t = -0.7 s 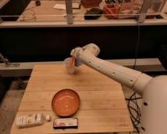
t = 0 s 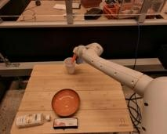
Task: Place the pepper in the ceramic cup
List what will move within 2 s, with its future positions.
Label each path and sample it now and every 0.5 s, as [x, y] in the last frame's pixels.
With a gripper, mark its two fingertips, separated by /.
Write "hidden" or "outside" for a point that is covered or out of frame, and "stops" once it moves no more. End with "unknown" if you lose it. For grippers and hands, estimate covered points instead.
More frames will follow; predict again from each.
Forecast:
robot's right gripper: [78, 52]/[76, 52] [79, 52]/[77, 51] [79, 53]/[78, 53] [79, 55]/[78, 54] [80, 58]/[73, 55]

